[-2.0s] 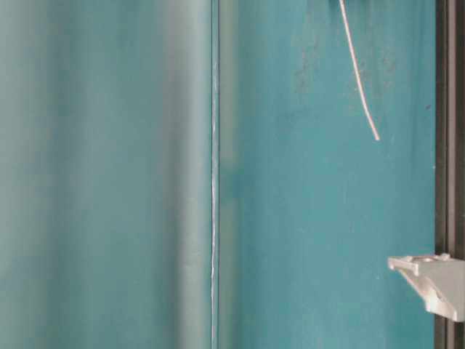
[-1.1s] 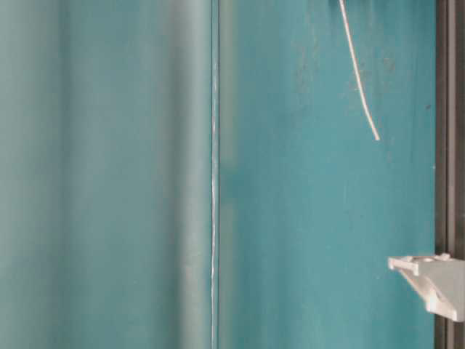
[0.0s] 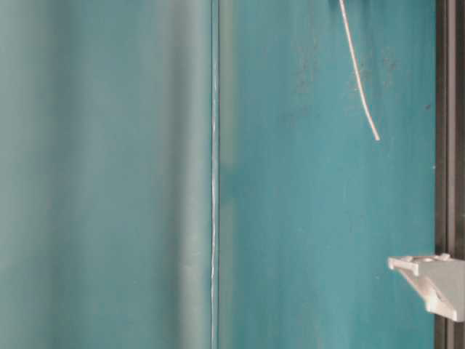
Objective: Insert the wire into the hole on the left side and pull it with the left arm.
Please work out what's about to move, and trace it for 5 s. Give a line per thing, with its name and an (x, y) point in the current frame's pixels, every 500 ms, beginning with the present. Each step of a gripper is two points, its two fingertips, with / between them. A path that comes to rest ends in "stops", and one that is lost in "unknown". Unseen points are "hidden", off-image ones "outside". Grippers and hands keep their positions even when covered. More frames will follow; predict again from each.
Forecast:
white wire: (357, 71) (357, 71) (357, 71) (357, 71) (357, 71) (354, 76) (350, 84) (306, 85) (250, 83) (223, 76) (210, 74)
right gripper: outside (229, 22)/(241, 1) (293, 43)/(315, 26) (325, 51)/(352, 35) (335, 65)/(363, 50) (342, 71)/(361, 62) (349, 75)/(357, 71) (307, 68)/(313, 66) (250, 58)/(256, 56) (224, 48)/(232, 46) (215, 42)/(223, 40)
left gripper: outside outside outside outside outside outside outside outside (131, 337)/(138, 338) (138, 335)/(146, 336) (159, 342)/(169, 344)

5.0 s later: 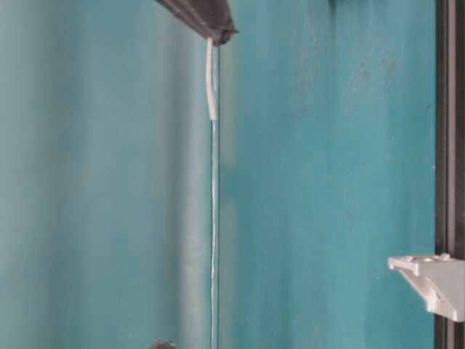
white wire: (209, 74) (295, 85) (373, 103) (398, 110) (411, 130) (417, 135) (419, 146) (421, 159) (422, 175) (419, 197) (413, 203)
right gripper: (214, 42)/(223, 39) (299, 51)/(308, 48) (379, 66)/(389, 63) (405, 73)/(415, 71) (418, 94)/(428, 91) (425, 99)/(435, 96) (428, 109)/(438, 107) (430, 123)/(439, 121) (430, 141)/(440, 140) (430, 165)/(440, 164) (430, 175)/(440, 173)
left gripper: (161, 342)/(170, 345) outside outside outside outside (361, 348)/(370, 348) (365, 344)/(375, 347) (365, 343)/(375, 346) (365, 340)/(376, 344) (372, 337)/(383, 340) (372, 337)/(383, 340)

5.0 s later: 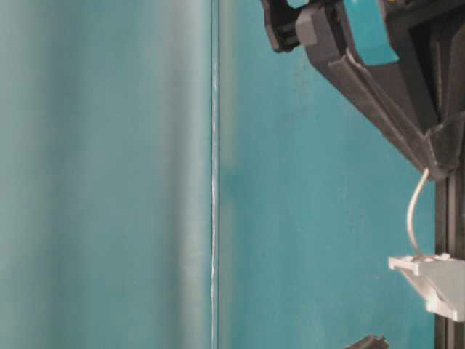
white wire: (413, 204) (423, 237) (424, 258) (422, 278) (422, 280) (422, 282) (422, 282) (425, 274) (428, 266) (427, 176) (427, 223)
right gripper: (430, 175)/(440, 174) (432, 203)/(441, 201) (434, 226)/(443, 226) (437, 249)/(447, 248) (437, 251)/(447, 250) (437, 253)/(446, 252) (436, 254)/(447, 253) (433, 250)/(448, 251) (431, 246)/(450, 249) (423, 236)/(464, 249) (404, 187)/(464, 181)
left gripper: (372, 337)/(383, 340) (372, 337)/(383, 340) (372, 336)/(383, 340) (372, 333)/(383, 337) (373, 321)/(384, 326) (375, 309)/(386, 314) (379, 302)/(390, 308) (393, 312)/(407, 320) (408, 322)/(424, 332) (416, 327)/(434, 338) outside

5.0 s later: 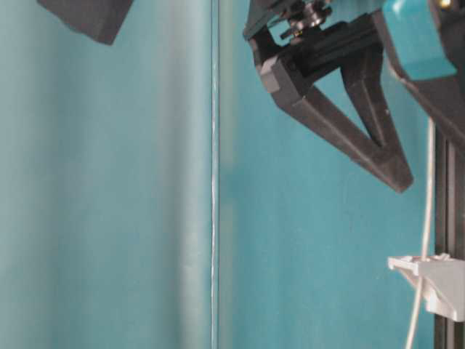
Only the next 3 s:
white wire: (427, 222) (435, 251) (432, 258) (429, 265) (426, 269) stops
right gripper: (404, 187)/(464, 182) (397, 177)/(464, 170) (397, 177)/(464, 170) (397, 177)/(464, 170) (372, 169)/(437, 164) (307, 148)/(366, 147) (242, 128)/(294, 130)

